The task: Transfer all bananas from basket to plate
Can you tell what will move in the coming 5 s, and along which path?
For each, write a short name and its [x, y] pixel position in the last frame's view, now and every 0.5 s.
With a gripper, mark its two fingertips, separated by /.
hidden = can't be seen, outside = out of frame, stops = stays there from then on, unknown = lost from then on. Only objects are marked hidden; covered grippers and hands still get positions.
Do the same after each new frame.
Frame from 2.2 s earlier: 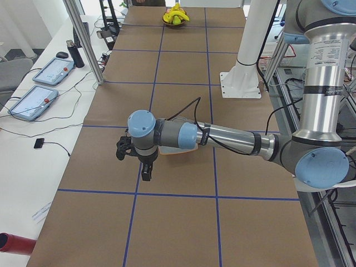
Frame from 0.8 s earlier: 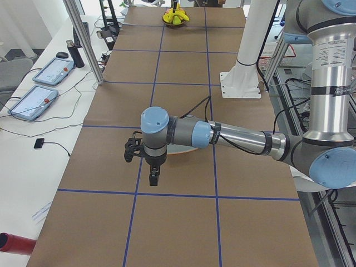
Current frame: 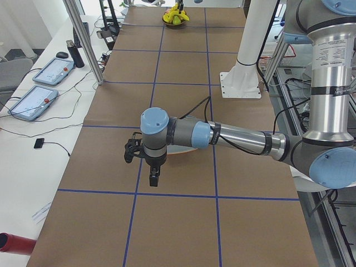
yellow banana: [179, 14] [179, 14] [179, 14] [179, 13] [173, 15] [166, 16] [160, 17] [157, 27] [159, 36] [163, 43] [167, 48]
robot's left gripper: [155, 184]/[158, 165] [155, 184]/[158, 165] [155, 184]/[158, 165] [155, 184]/[158, 165] [155, 184]/[158, 165] [143, 174]/[149, 156] [124, 160]/[134, 143] [124, 137]/[135, 122] [131, 105]/[141, 90] [146, 82]/[155, 68] [159, 72]/[167, 59]
robot's right gripper: [179, 14]/[178, 9] [180, 15]/[178, 11] [180, 16]/[179, 13] [178, 15]/[177, 12] [176, 11]/[174, 9] [166, 10]/[165, 8] [158, 18]/[157, 16] [154, 29]/[155, 28] [158, 38]/[158, 38] [163, 45]/[164, 45] [164, 47]/[165, 46]

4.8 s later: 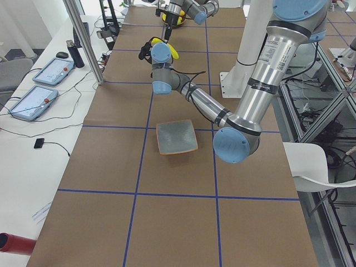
yellow banana: [166, 47] [168, 49] [169, 48] [170, 47] [171, 46] [172, 47] [172, 47] [172, 49] [172, 50] [172, 63] [173, 75]
robot's left gripper: [155, 74]/[164, 61] [161, 68]/[170, 55] [169, 64]/[178, 51] [176, 64]/[184, 52] [178, 62]/[186, 51] [179, 60]/[185, 52] [180, 59]/[184, 54] [180, 60]/[184, 55] [179, 62]/[183, 57] [180, 72]/[184, 66] [184, 86]/[187, 79]
robot's right gripper: [164, 46]/[164, 46] [165, 48]/[166, 48] [168, 50]/[168, 49] [170, 50]/[170, 49] [171, 50]/[171, 50] [173, 51]/[173, 50] [173, 51]/[173, 51] [174, 49]/[173, 49] [170, 45]/[170, 45] [160, 38]/[160, 36] [155, 32]/[155, 28]

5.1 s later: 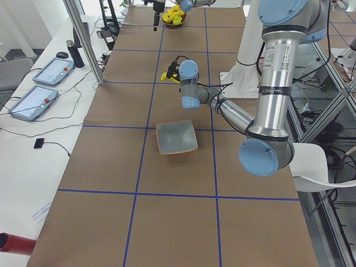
yellow banana: [173, 78] [175, 94] [177, 111] [178, 122] [177, 128] [176, 133] stops
robot's left gripper: [184, 88]/[187, 82] [185, 105]/[188, 98] [191, 121]/[193, 115] [184, 128]/[185, 122] [183, 131]/[184, 125] [182, 130]/[184, 122] [181, 127]/[184, 113] [177, 116]/[181, 102] [176, 113]/[181, 99] stops
robot's right gripper: [155, 30]/[154, 26] [155, 22]/[154, 18] [158, 14]/[156, 10] [159, 14]/[157, 9] [159, 13]/[157, 9] [159, 13]/[157, 9] [160, 13]/[158, 8] [165, 10]/[162, 5] [170, 5]/outside [178, 3]/outside [182, 4]/[175, 0]

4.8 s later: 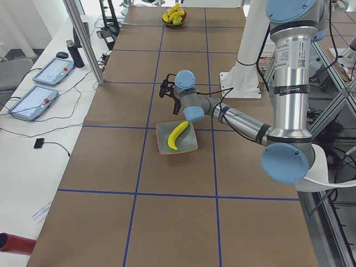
robot's right gripper: [182, 3]/outside [181, 6]/[174, 2] [178, 7]/[172, 4] [178, 10]/[172, 7] [179, 10]/[174, 8] [177, 9]/[173, 8] [173, 5]/[169, 3] outside outside outside [158, 5]/[157, 2]

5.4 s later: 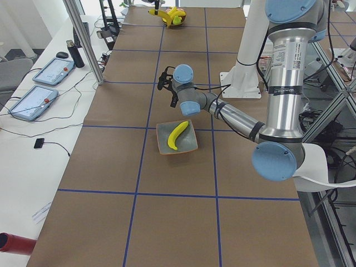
yellow banana: [162, 16] hidden hidden hidden [176, 43] [177, 44] [178, 44] [179, 45] [179, 49] [180, 53] [178, 67]
robot's left gripper: [173, 104]/[179, 90] [169, 89]/[175, 76] [167, 73]/[173, 59] [170, 62]/[176, 48] [176, 60]/[183, 46] [179, 58]/[187, 44] [181, 56]/[188, 43] [184, 52]/[187, 46] [184, 52]/[187, 46] [184, 55]/[187, 49] [184, 72]/[187, 66]
robot's right gripper: [156, 14]/[156, 13] [156, 27]/[157, 27] [159, 38]/[161, 38] [163, 44]/[166, 44] [167, 46]/[169, 46] [170, 46]/[172, 47] [173, 47]/[175, 47] [174, 46]/[176, 47] [175, 44]/[176, 46] [172, 41]/[174, 43] [161, 37]/[163, 38]

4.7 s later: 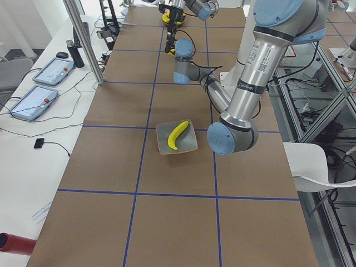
yellow banana: [180, 54] [177, 74] [174, 94] [173, 112] [172, 126] [172, 132] [172, 135] stops
robot's left gripper: [184, 60]/[187, 54] [185, 79]/[187, 73] [181, 97]/[183, 90] [175, 115]/[176, 108] [176, 128]/[177, 121] [176, 135]/[177, 128] [175, 137]/[177, 128] [173, 134]/[176, 119] [169, 127]/[172, 111] [168, 124]/[171, 109] [167, 123]/[171, 108]
robot's right gripper: [168, 40]/[170, 41] [157, 36]/[160, 36] [155, 31]/[156, 28] [159, 25]/[158, 20] [162, 19]/[159, 14] [162, 19]/[160, 14] [162, 19]/[159, 14] [162, 19]/[160, 14] [164, 16]/[161, 11] [168, 10]/[164, 5] [172, 9]/[166, 5]

